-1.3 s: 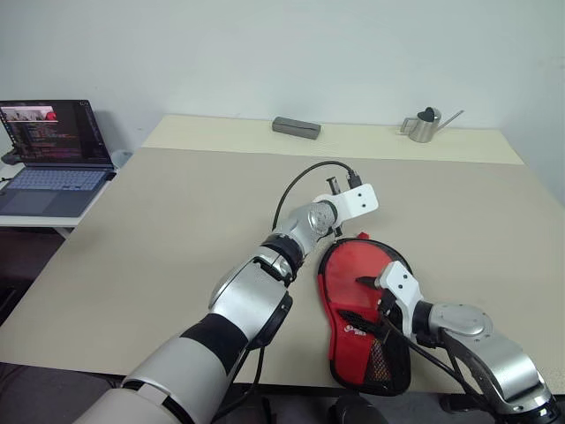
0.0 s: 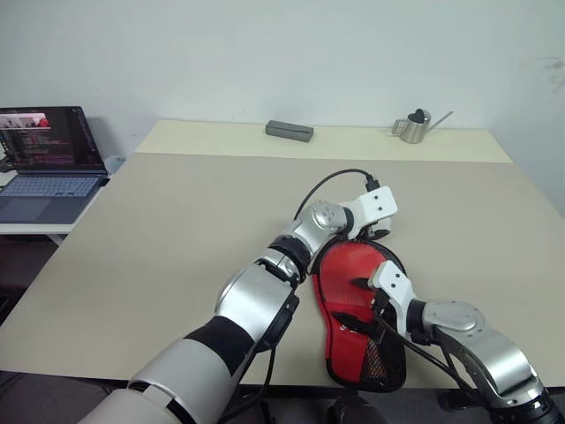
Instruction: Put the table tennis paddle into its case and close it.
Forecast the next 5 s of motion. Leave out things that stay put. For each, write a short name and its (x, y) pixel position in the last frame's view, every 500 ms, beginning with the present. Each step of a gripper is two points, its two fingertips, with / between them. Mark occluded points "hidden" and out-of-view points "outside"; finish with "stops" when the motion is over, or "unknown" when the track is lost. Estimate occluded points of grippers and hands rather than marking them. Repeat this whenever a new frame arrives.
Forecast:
red and black paddle case: (360, 310) (361, 310) (363, 310) (364, 309) (366, 309) (367, 309) (370, 309) stops
left gripper: (387, 224)/(391, 232) (312, 179)/(319, 199) (310, 201)/(316, 224) (340, 237)/(343, 264) (355, 242)/(360, 278) (367, 264)/(371, 304) (366, 272)/(370, 311) (366, 273)/(372, 312) (366, 272)/(374, 312) (365, 275)/(371, 315) (365, 279)/(369, 318)
right gripper: (350, 281)/(331, 313) (348, 282)/(334, 313) (381, 270)/(368, 301) (429, 247)/(417, 276) (437, 246)/(429, 280) (437, 215)/(427, 246) (423, 188)/(408, 213) (403, 195)/(385, 213) (388, 211)/(367, 222) (384, 214)/(371, 222) (384, 216)/(378, 223)

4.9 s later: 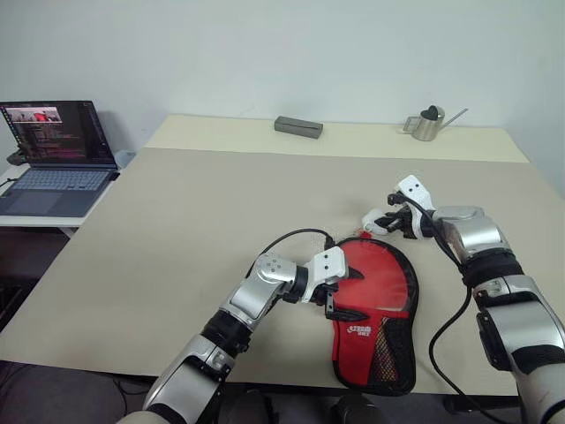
white zipper pull charm: (378, 222) (406, 234) (430, 276) (443, 348) (445, 408) (443, 417) (432, 418) (402, 410) (395, 407) (398, 408) (400, 404)
left gripper: (365, 278)/(369, 317) (366, 279)/(370, 319) (367, 280)/(372, 319) (368, 281)/(374, 320) (370, 283)/(376, 322) (371, 283)/(376, 322) (371, 283)/(376, 321) (371, 282)/(377, 320) (359, 247)/(368, 288) (286, 206)/(306, 239) (231, 192)/(260, 216)
right gripper: (380, 216)/(373, 222) (411, 227)/(403, 234) (435, 268)/(428, 278) (448, 336)/(443, 352) (452, 393)/(449, 413) (451, 407)/(449, 422) (443, 405)/(444, 422) (421, 337)/(426, 362) (407, 255)/(404, 272) (397, 222)/(393, 234) (402, 208)/(395, 219)

